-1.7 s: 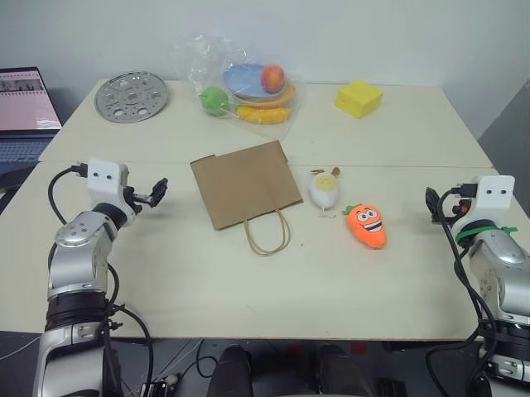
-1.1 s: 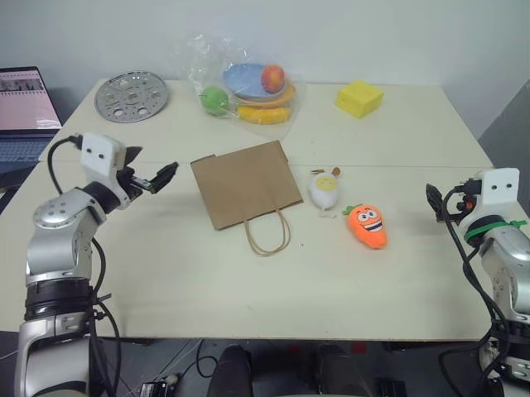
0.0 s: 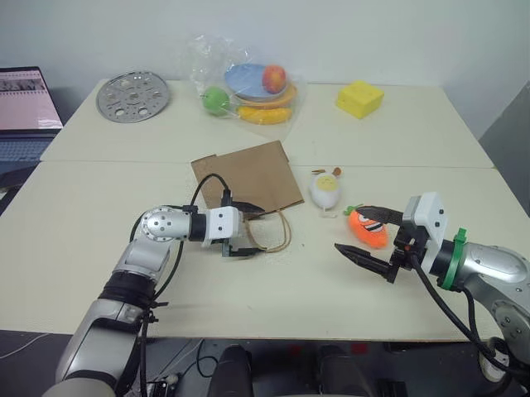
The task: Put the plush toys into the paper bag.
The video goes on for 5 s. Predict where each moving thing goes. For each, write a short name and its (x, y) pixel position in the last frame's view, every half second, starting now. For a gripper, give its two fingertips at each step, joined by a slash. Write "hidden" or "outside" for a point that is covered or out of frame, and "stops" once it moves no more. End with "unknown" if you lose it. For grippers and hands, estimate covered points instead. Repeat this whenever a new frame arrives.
brown paper bag: (246, 184) (246, 184) (247, 178) (254, 171) (254, 170) (254, 171) (254, 172) (250, 165) (245, 167) (243, 161) (241, 158)
left gripper: (265, 211)/(267, 249) (267, 208)/(271, 242) (272, 192)/(274, 202) (277, 152)/(279, 156) (284, 136)/(286, 140) (277, 111)/(280, 115) (267, 80)/(270, 85) (231, 39)/(234, 43) (233, 55)/(236, 59) (239, 69)/(241, 73) (238, 81)/(240, 85)
right gripper: (335, 244)/(354, 209) (334, 241)/(354, 206) (333, 237)/(354, 202) (309, 214)/(334, 183) (291, 189)/(304, 177) (282, 190)/(290, 183) (273, 197)/(280, 192) (273, 201)/(279, 197) (268, 196)/(274, 192) (261, 176)/(266, 172) (299, 161)/(319, 149)

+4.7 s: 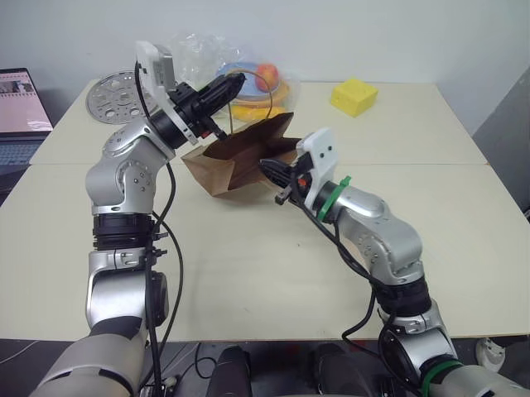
brown paper bag: (243, 157) (240, 159) (240, 158) (241, 157) (241, 157) (240, 158) (239, 159) (242, 163) (247, 168) (246, 168) (255, 167)
white and yellow egg plush toy: hidden (317, 189) (320, 188) (322, 186) (320, 180) (304, 172) (287, 164) (262, 161) (264, 169) (257, 176) (247, 181)
left gripper: (243, 74)/(245, 78) (234, 86)/(237, 90) (231, 86)/(233, 90) (229, 85)/(231, 89) (230, 85)/(232, 89) (237, 86)/(240, 90) (245, 86)/(247, 91) (258, 92)/(260, 96) (261, 91)/(263, 95) (258, 93)/(261, 98) (253, 102)/(255, 106)
right gripper: (258, 165)/(263, 160) (325, 158)/(356, 141) (300, 181)/(330, 163) (304, 192)/(327, 168) (316, 186)/(326, 168) (297, 171)/(307, 157) (279, 156)/(288, 147) (255, 150)/(263, 145) (256, 159)/(266, 151) (262, 153)/(282, 136) (333, 135)/(367, 119)

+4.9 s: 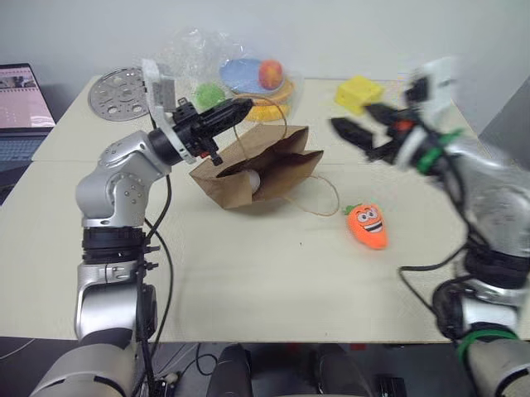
orange carrot plush toy: (366, 225) (369, 223) (374, 220) (361, 198) (323, 175) (295, 184) (270, 170) (270, 176) (273, 181) (272, 173) (276, 175)
left gripper: (251, 99)/(253, 104) (261, 111)/(263, 116) (267, 118)/(270, 122) (271, 120)/(273, 124) (276, 121)/(278, 125) (278, 121)/(280, 125) (284, 118)/(287, 123) (282, 110)/(285, 114) (278, 111)/(281, 115) (271, 79)/(273, 84) (270, 95)/(272, 100)
right gripper: (330, 121)/(364, 106) (343, 192)/(376, 174) (360, 233)/(383, 215) (359, 208)/(370, 197) (323, 186)/(335, 175) (299, 194)/(310, 181) (269, 175)/(278, 161) (263, 181)/(276, 164) (272, 170)/(299, 154) (351, 186)/(379, 171) (315, 218)/(314, 215)

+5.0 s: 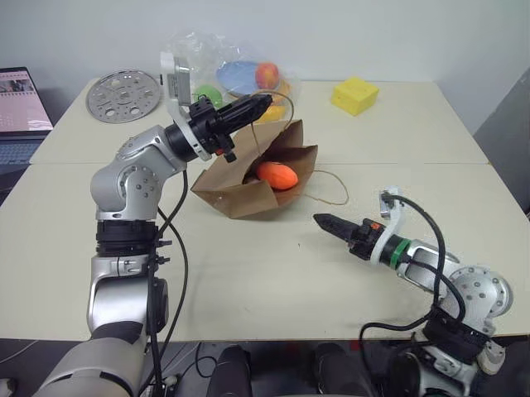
brown paper bag: (256, 173) (255, 175) (256, 174) (255, 174) (255, 176) (261, 181) (266, 185) (261, 183) (261, 182) (269, 180) (272, 179)
left gripper: (270, 95)/(272, 100) (270, 97)/(272, 102) (269, 98)/(272, 103) (270, 99)/(273, 104) (271, 100)/(274, 105) (271, 101)/(273, 105) (270, 101)/(272, 105) (262, 123)/(266, 128) (229, 130)/(249, 155) (212, 165)/(243, 191) (215, 171)/(245, 193)
right gripper: (315, 218)/(314, 215) (350, 201)/(340, 180) (341, 195)/(333, 180) (339, 198)/(335, 189) (324, 195)/(320, 190) (302, 157)/(299, 152) (286, 129)/(284, 123) (277, 154)/(275, 147) (280, 160)/(277, 153) (276, 160)/(272, 152) (274, 172)/(276, 156)

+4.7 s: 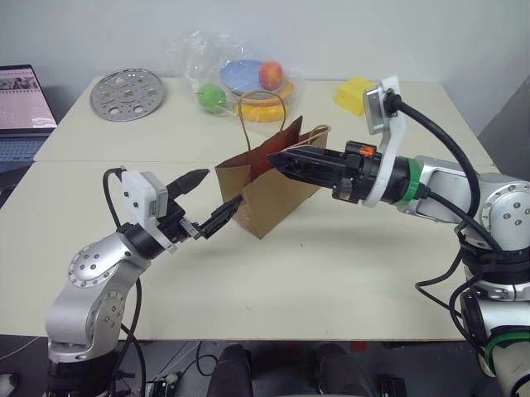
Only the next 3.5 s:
brown paper bag: (271, 179) (274, 179) (276, 178) (281, 175) (294, 184) (305, 208) (305, 211) (301, 210)
left gripper: (209, 170)/(243, 197) (219, 172)/(247, 191) (230, 173)/(251, 184) (248, 165)/(253, 170) (259, 159)/(262, 163) (264, 177)/(266, 181) (255, 178)/(262, 195) (211, 149)/(220, 176)
right gripper: (272, 164)/(267, 156) (276, 178)/(281, 155) (281, 191)/(296, 154) (296, 194)/(316, 155) (331, 204)/(342, 165) (363, 217)/(369, 174) (376, 206)/(389, 166) (398, 207)/(410, 172)

